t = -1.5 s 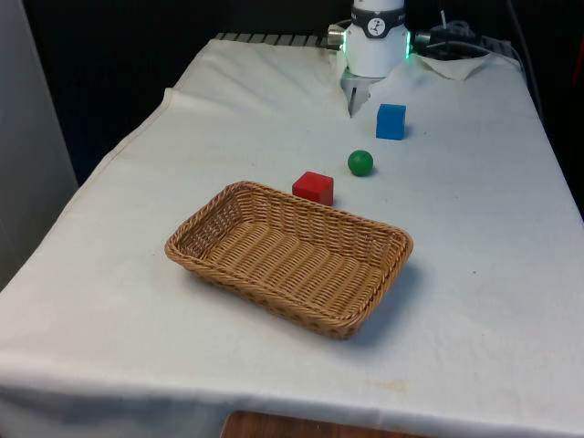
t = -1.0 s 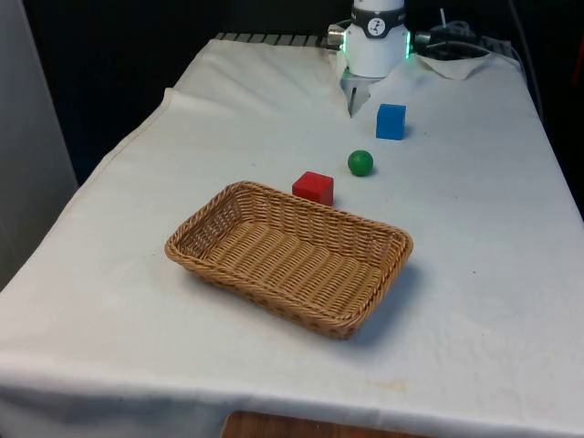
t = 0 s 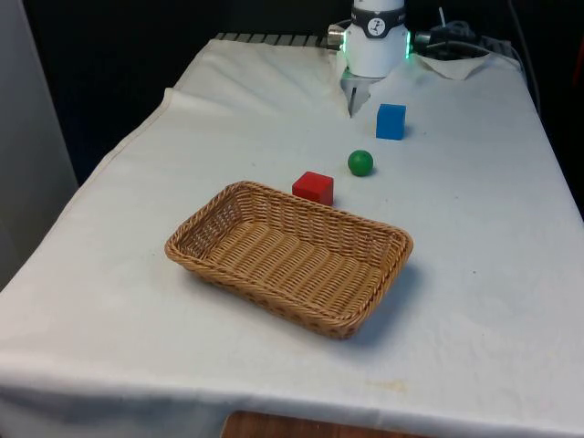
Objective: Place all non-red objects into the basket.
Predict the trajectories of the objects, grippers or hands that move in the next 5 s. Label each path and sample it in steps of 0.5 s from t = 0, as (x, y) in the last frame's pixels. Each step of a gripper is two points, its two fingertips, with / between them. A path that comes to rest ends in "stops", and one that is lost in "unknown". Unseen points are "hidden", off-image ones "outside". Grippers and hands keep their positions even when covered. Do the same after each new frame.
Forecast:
black two-finger gripper: outside outside outside outside outside (357, 30)/(409, 32) (362, 46)/(413, 48) (367, 58)/(418, 58) (369, 60)/(420, 61) (374, 69)/(426, 70) (375, 84)/(426, 86)

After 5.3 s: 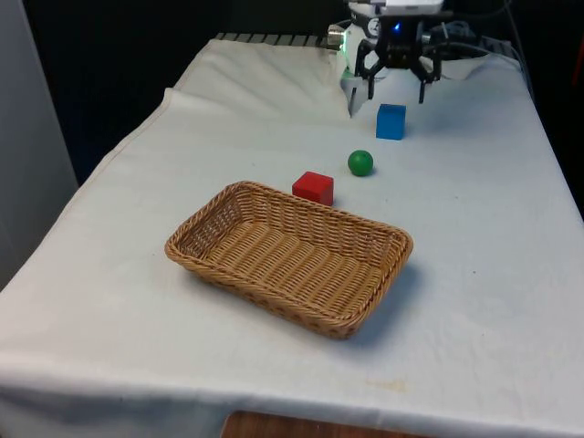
black two-finger gripper: (370, 99)/(421, 102) (347, 109)/(396, 114) (351, 107)/(400, 112) (362, 107)/(411, 111) (371, 112)/(420, 116) (370, 125)/(418, 129) (366, 123)/(415, 127) (364, 119)/(413, 123) (371, 124)/(409, 128) (376, 126)/(406, 129) (379, 118)/(411, 120)

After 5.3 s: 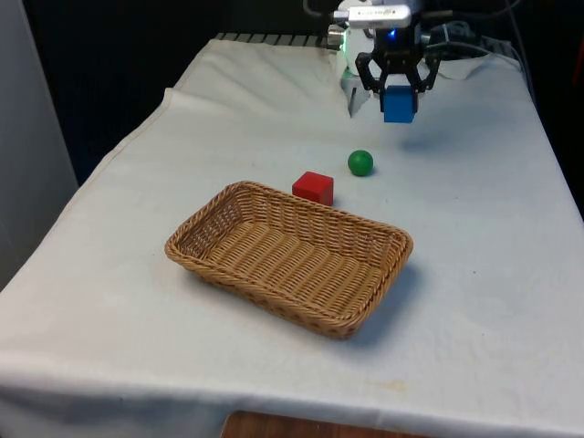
blue cube: (399, 104) (403, 94) (400, 92) (387, 98) (368, 107) (346, 126) (324, 145) (302, 173) (287, 207) (284, 229) (281, 245)
black two-finger gripper: (382, 111)/(415, 112) (386, 101)/(422, 101) (381, 101)/(419, 101) (367, 106)/(406, 106) (347, 116)/(388, 117) (325, 133)/(366, 137) (303, 150)/(344, 157) (280, 177)/(321, 186) (266, 210)/(305, 220) (263, 227)/(304, 238) (257, 223)/(313, 238)

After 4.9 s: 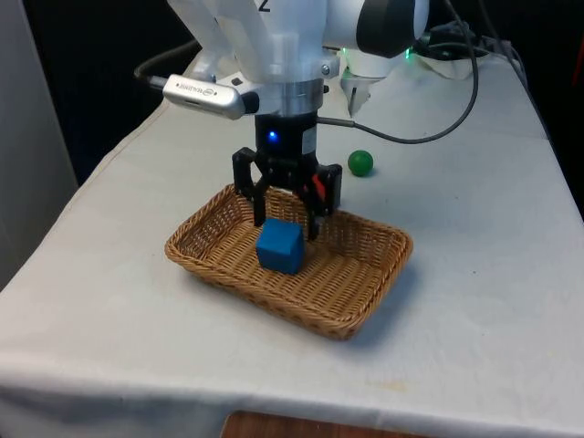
black two-finger gripper: (258, 224)/(312, 238) (253, 219)/(317, 236) (258, 184)/(323, 198) (263, 150)/(329, 159) (274, 122)/(341, 128) (295, 106)/(361, 108) (317, 89)/(381, 88) (338, 78)/(402, 74) (358, 76)/(422, 73) (367, 85)/(431, 83) (364, 102)/(426, 100)

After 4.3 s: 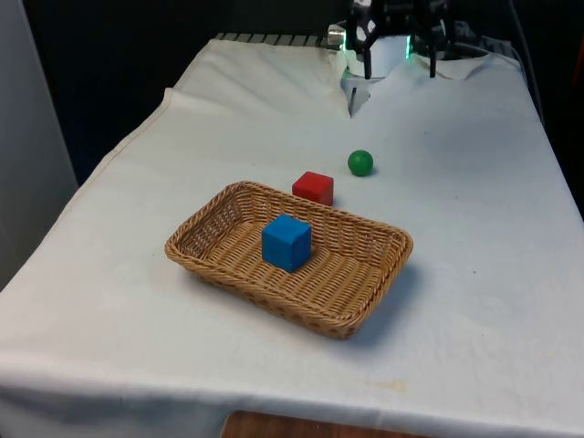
black two-finger gripper: (368, 78)/(433, 77) (365, 95)/(428, 94) (363, 112)/(423, 111) (360, 128)/(419, 127) (347, 141)/(404, 141) (330, 151)/(385, 149) (329, 155)/(383, 151) (331, 161)/(384, 155) (331, 166)/(384, 160) (336, 171)/(378, 166) (341, 168)/(375, 164)

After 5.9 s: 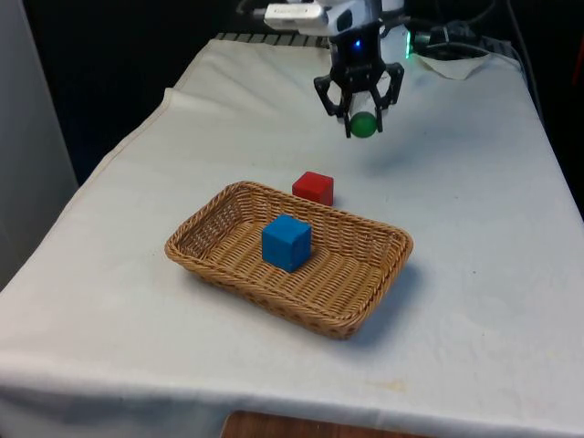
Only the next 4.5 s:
green ball: (363, 124) (369, 101) (376, 102) (382, 119) (386, 141) (381, 172) (362, 210) (343, 245) (335, 261) (342, 274)
black two-finger gripper: (349, 137)/(381, 131) (354, 115)/(387, 108) (360, 118)/(395, 109) (366, 135)/(403, 125) (369, 158)/(408, 149) (363, 189)/(404, 181) (343, 225)/(385, 219) (323, 259)/(364, 254) (315, 274)/(356, 270) (300, 271)/(368, 265)

